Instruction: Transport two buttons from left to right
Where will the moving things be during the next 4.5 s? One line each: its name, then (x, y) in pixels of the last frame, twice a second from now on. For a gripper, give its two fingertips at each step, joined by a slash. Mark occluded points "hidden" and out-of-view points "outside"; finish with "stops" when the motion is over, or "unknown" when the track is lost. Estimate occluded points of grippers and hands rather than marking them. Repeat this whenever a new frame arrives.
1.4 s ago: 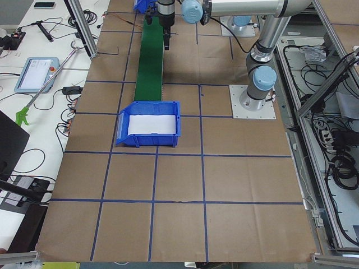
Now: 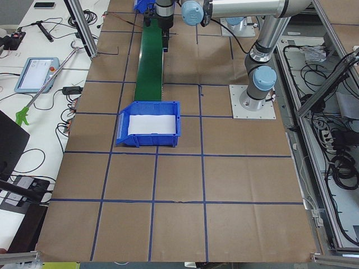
robot's right gripper: outside (150, 2)/outside (150, 2)/outside outside outside outside outside stops

